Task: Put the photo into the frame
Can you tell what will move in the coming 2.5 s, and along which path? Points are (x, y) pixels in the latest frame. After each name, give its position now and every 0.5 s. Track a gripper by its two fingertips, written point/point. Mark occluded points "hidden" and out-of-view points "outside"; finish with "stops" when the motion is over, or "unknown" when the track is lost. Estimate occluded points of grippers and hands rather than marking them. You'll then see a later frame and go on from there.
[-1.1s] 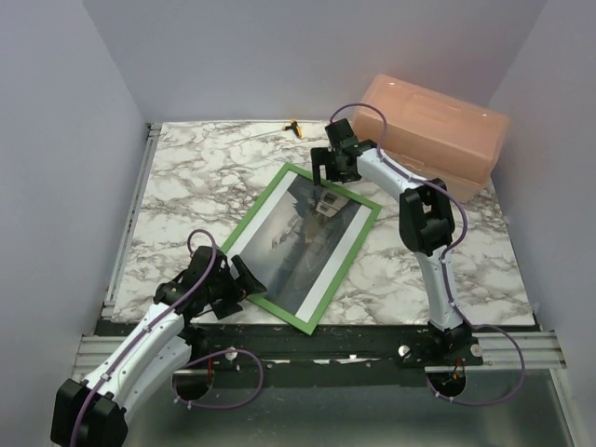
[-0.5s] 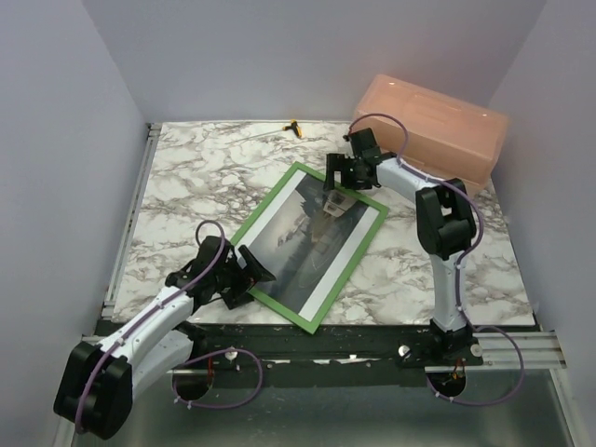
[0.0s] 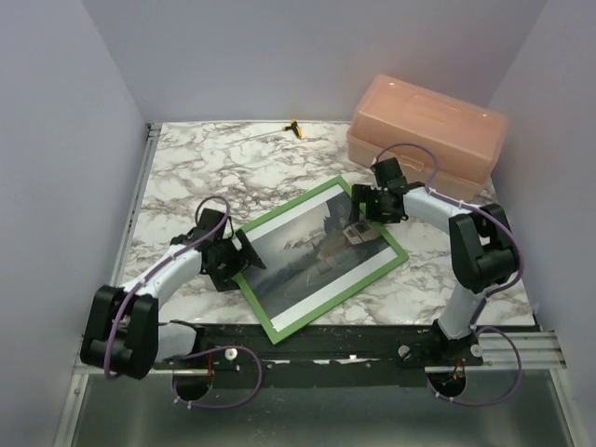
green picture frame with photo: (311, 253) (315, 246) (318, 239) (311, 241) stops
robot's left gripper: (242, 284)/(265, 265) (241, 251)/(267, 239) (244, 231)/(271, 222) (221, 204)/(252, 194) (193, 225)/(226, 219) (177, 222)/(210, 215)
robot's right gripper: (348, 221)/(376, 223) (361, 239)/(389, 243) (362, 242)/(391, 246) (358, 224)/(387, 230) (395, 226)/(425, 231) (408, 226)/(438, 233)

